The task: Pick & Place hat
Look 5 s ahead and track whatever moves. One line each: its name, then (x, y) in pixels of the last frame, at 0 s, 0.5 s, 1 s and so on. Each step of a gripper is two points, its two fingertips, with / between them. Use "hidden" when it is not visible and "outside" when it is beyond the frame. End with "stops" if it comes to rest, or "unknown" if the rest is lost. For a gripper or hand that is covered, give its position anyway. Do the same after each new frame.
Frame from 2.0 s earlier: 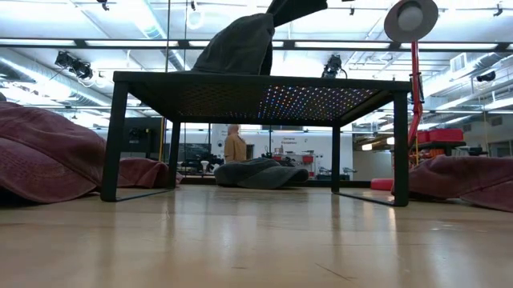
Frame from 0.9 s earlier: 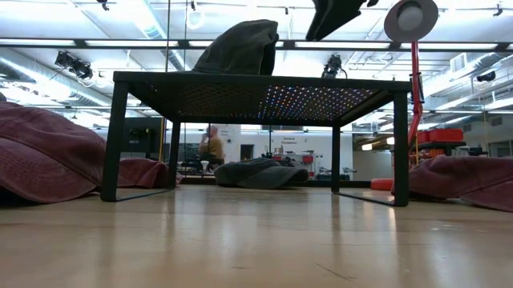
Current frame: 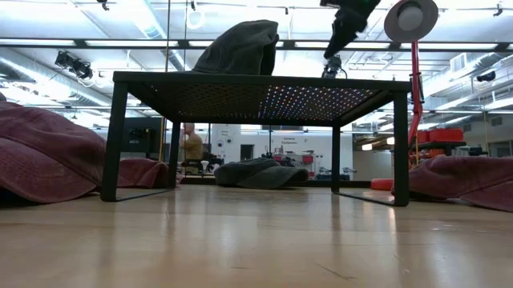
robot's right gripper: (327, 57)/(326, 56) (332, 83)/(322, 76) (332, 106)/(320, 97) (322, 119)/(312, 110) (323, 138)/(312, 130) (320, 154)/(308, 146) (313, 154)/(301, 145) (312, 158)/(300, 147) (313, 167)/(300, 156) (310, 173)/(297, 162) (306, 179)/(294, 167)

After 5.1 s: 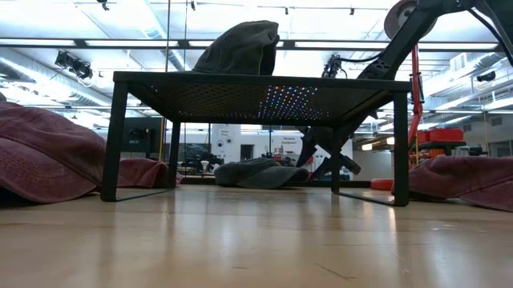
dark gray baseball cap: (260, 174) (257, 174) (254, 174) (258, 167) (258, 144) (278, 94) (303, 72) (325, 61) (329, 51) (333, 38) (338, 28)
robot's right gripper: (306, 179)/(294, 167) (301, 173)/(296, 169) (299, 169)/(297, 167) (296, 152)/(296, 152) (294, 120)/(294, 120) (314, 75)/(314, 75) (346, 51)/(346, 51) (368, 41)/(368, 41) (381, 34)/(381, 34) (386, 21)/(386, 21) outside

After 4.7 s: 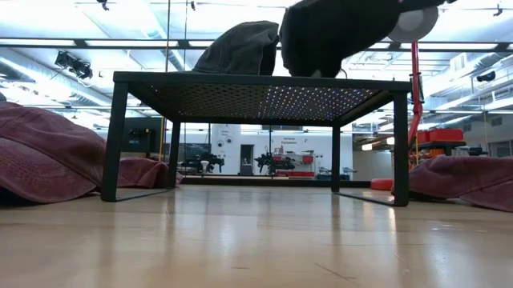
dark gray baseball cap: (335, 31) (340, 27) (353, 16) (353, 2) hidden hidden (478, 26) (438, 53) (438, 59) (435, 40) (424, 26)
robot's right gripper: (394, 11)/(394, 11) (408, 1)/(408, 1) outside outside outside outside outside (507, 24)/(506, 24) (509, 26)/(507, 26) (509, 25)/(508, 25) (511, 0)/(511, 0)

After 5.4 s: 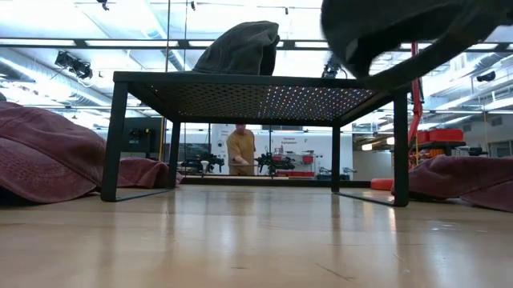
dark gray baseball cap: (413, 24) (451, 9) (455, 8) (428, 19) (401, 29) (404, 42) (422, 73) (410, 138) (401, 160) stops
robot's right gripper: outside outside outside outside outside (461, 35)/(460, 35) (465, 52)/(454, 49) (461, 72)/(442, 64) (457, 72)/(438, 67) (445, 76)/(423, 74) (416, 60)/(398, 62)

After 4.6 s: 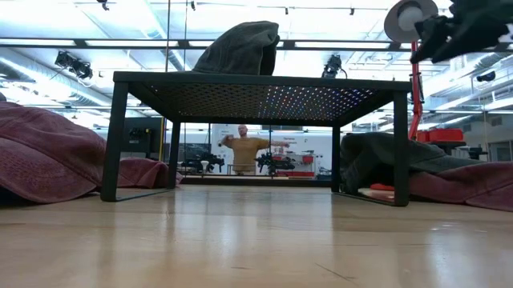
robot's right gripper: (433, 63)/(412, 63) (411, 68)/(395, 71) (397, 94)/(383, 91) (376, 106)/(363, 98) (376, 109)/(362, 103) (360, 113)/(349, 106) (369, 120)/(355, 116) (364, 124)/(348, 121) (362, 126)/(346, 123) stops

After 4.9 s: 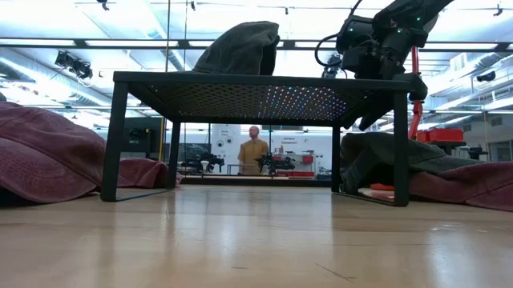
robot's right gripper: (358, 128)/(344, 127) (358, 128)/(344, 127) (358, 128)/(344, 127) (358, 128)/(345, 127) (359, 134)/(345, 133) (354, 141)/(342, 139) (353, 140)/(341, 139) (352, 140)/(340, 138) (355, 147)/(342, 145) (355, 152)/(346, 151) (353, 153)/(352, 153)

